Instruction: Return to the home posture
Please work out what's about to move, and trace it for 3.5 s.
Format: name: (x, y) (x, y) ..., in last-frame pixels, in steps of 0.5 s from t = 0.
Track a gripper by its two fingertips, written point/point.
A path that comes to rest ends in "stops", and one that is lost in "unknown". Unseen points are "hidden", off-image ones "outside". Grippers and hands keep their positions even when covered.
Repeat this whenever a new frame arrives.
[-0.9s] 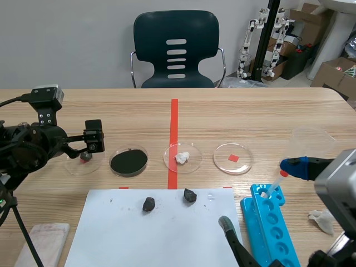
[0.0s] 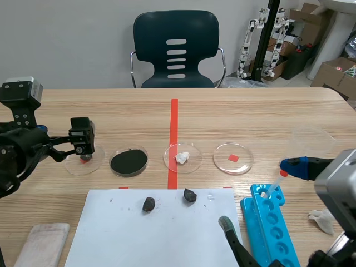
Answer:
robot's left gripper: (47, 130)/(88, 126) (47, 155)/(91, 161) (70, 157)/(119, 188) (75, 164)/(123, 199) stops

